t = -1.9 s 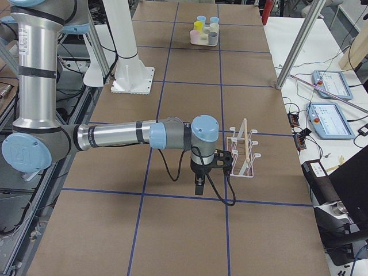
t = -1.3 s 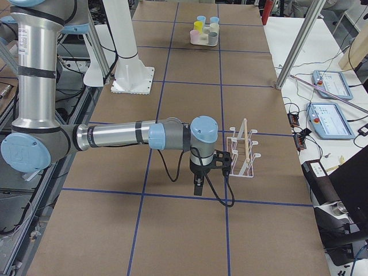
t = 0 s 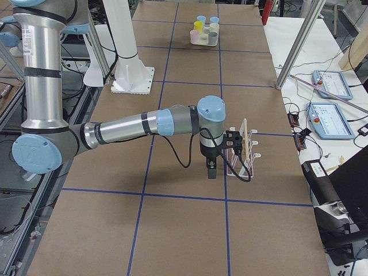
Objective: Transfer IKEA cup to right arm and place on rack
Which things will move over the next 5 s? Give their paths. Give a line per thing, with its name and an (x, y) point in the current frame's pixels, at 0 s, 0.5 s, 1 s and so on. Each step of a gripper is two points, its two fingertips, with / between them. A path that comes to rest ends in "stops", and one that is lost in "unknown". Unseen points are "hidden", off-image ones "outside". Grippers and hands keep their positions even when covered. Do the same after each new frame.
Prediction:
robot's left gripper: outside outside outside outside outside (223, 4)/(220, 8) (220, 11)/(217, 16) (216, 13)/(214, 18) (216, 16)/(214, 20) (216, 18)/(214, 21) (215, 20)/(215, 21)
robot's right gripper: (209, 159)/(211, 178) (217, 149)/(220, 167) (221, 125)/(228, 141) (219, 126)/(227, 142) (216, 118)/(221, 134) (216, 102)/(218, 117) stops

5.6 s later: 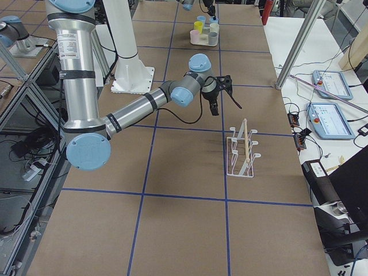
light blue cup: (214, 22) (217, 15) (219, 8) (221, 3) (215, 7) (210, 12) (207, 14) (206, 14) (202, 12) (201, 14) (200, 17)
robot's left gripper: (215, 21)/(215, 21) (218, 13)/(217, 13) (224, 1)/(224, 1) outside (218, 11)/(218, 11) (211, 18)/(211, 18) (207, 21)/(207, 21) (206, 21)/(206, 20) (203, 19)/(203, 19) (201, 21)/(201, 20) (197, 25)/(197, 25)
robot's right gripper: (215, 100)/(217, 114) (217, 97)/(219, 111) (215, 84)/(219, 99) (213, 63)/(213, 79) (214, 42)/(211, 59) (214, 28)/(209, 45) (212, 22)/(207, 39) (210, 15)/(205, 32) (208, 11)/(205, 28) (206, 18)/(206, 35) (208, 26)/(210, 43)

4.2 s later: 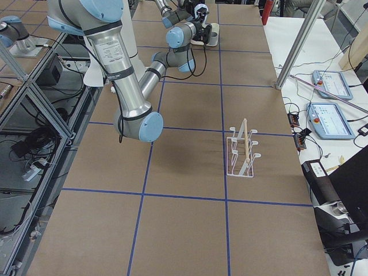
light blue cup: (201, 12) (200, 15) (200, 18) (199, 20) (202, 21) (203, 22) (201, 23) (198, 24) (198, 26) stops
robot's left gripper: (202, 19)/(202, 19) (200, 23)/(200, 22) (196, 25)/(196, 25) (201, 23)/(201, 23) (206, 22)/(206, 22) (204, 22)/(205, 22) (202, 22)/(202, 22) (198, 25)/(198, 25) (198, 27)/(198, 27) (197, 29)/(197, 29) (197, 31)/(197, 30)
robot's right gripper: (208, 13)/(205, 30) (207, 21)/(207, 37) (208, 28)/(212, 45) (205, 32)/(215, 44) (202, 35)/(215, 43) (191, 38)/(205, 42) (188, 38)/(202, 41) stops

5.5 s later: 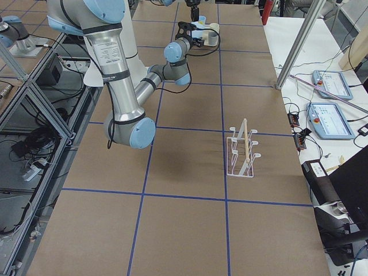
light blue cup: (197, 29) (197, 29) (196, 30) (196, 30) (207, 34) (228, 40) (249, 61) (270, 85) (281, 107) (279, 119) (271, 127)
robot's left gripper: (197, 31)/(197, 31) (197, 31)/(197, 31) (197, 31)/(197, 31) (197, 29)/(199, 26) (200, 23)/(201, 20) (205, 21)/(204, 20) stops
robot's right gripper: (187, 35)/(201, 39) (188, 35)/(201, 39) (189, 35)/(199, 38) (189, 35)/(199, 38) (194, 38)/(204, 42) (217, 46)/(227, 51) (245, 63)/(257, 64) (269, 93)/(283, 87) (283, 115)/(295, 106) (279, 128)/(290, 120) (269, 132)/(280, 124)

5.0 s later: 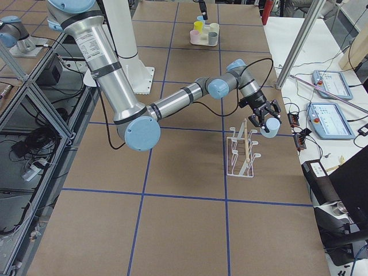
light blue cup: (270, 128) (266, 133) (264, 135) (262, 137) (261, 138) (262, 137) (264, 136) (262, 138) (260, 139) (259, 140) (253, 147)
robot's right gripper: (269, 132)/(279, 125) (264, 139)/(275, 131) (263, 140)/(274, 133) (261, 142)/(272, 134) (259, 144)/(270, 137) (261, 141)/(272, 134) (263, 141)/(273, 134) (261, 145)/(271, 137) (258, 144)/(269, 137) (258, 144)/(269, 137) (256, 143)/(270, 133)

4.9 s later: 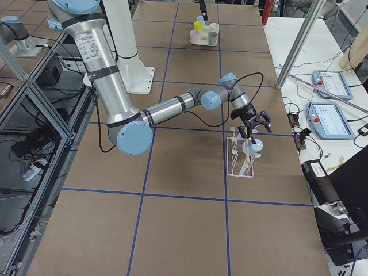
robot's left gripper: (207, 22)/(206, 21) (207, 21)/(206, 21) (208, 19)/(206, 19) (210, 10)/(206, 14) (219, 2)/(214, 8) (218, 1)/(212, 8) (207, 8)/(203, 12) (205, 9)/(202, 13) (207, 14)/(204, 18) (206, 16)/(203, 20) (205, 19)/(203, 21)
robot's right gripper: (256, 144)/(270, 133) (257, 137)/(271, 126) (247, 112)/(265, 102) (229, 85)/(245, 84) (220, 62)/(232, 66) (215, 56)/(225, 61) (214, 56)/(225, 61) (214, 57)/(224, 62) stops

